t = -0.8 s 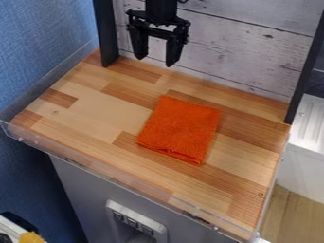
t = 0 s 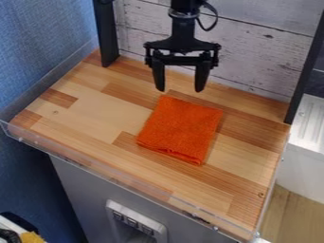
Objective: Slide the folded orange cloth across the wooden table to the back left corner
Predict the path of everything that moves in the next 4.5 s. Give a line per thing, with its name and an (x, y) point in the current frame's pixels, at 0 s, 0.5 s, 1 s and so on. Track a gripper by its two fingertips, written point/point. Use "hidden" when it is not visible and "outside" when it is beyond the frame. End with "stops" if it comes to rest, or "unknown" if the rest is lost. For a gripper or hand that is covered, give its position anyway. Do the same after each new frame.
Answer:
folded orange cloth: (180, 129) (180, 129) (180, 129) (180, 129) (179, 128) (163, 119) (138, 101) (115, 87) (104, 88) (96, 90)
black robot gripper: (161, 91)/(199, 92) (175, 103)/(201, 102) (188, 114)/(203, 113) (200, 127)/(205, 126) (197, 137)/(203, 136) (174, 132)/(180, 131) (142, 116)/(147, 116) (113, 103)/(118, 104) (99, 105)/(103, 107) (91, 107)/(95, 108)

